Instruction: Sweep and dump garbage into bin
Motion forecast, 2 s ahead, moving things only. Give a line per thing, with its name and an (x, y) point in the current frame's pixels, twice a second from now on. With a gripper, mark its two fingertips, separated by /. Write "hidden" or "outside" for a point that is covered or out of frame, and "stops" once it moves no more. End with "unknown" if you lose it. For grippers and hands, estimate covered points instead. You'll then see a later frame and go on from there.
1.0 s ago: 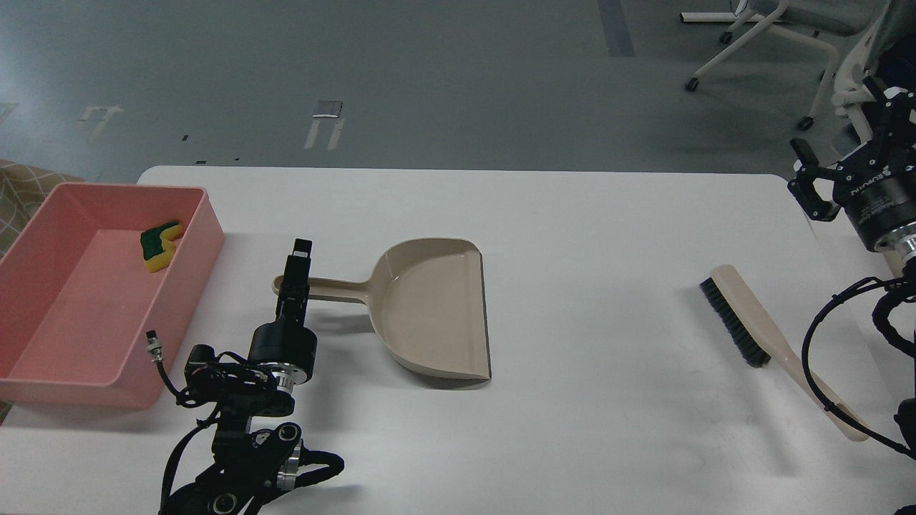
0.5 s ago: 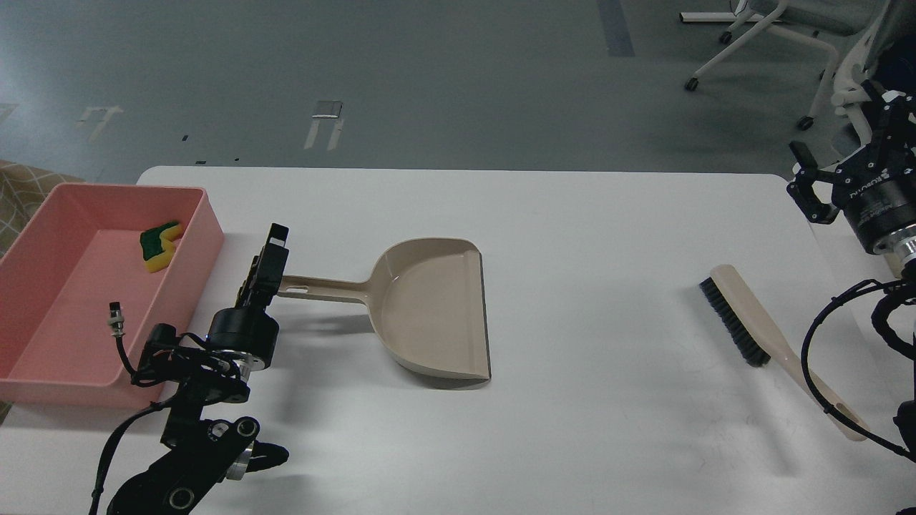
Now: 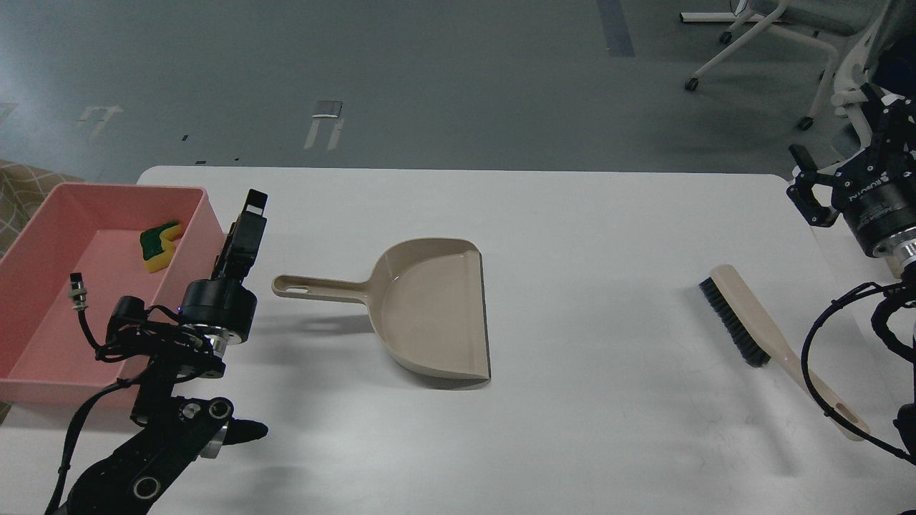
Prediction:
robot's left gripper: (254, 190)/(238, 219) (152, 104)/(174, 154) (150, 32)/(169, 71) (224, 4)/(240, 44) outside/(286, 32)
robot's right gripper: (870, 88)/(800, 143) (876, 79)/(804, 134) (855, 22)/(780, 80) outside/(719, 6) outside

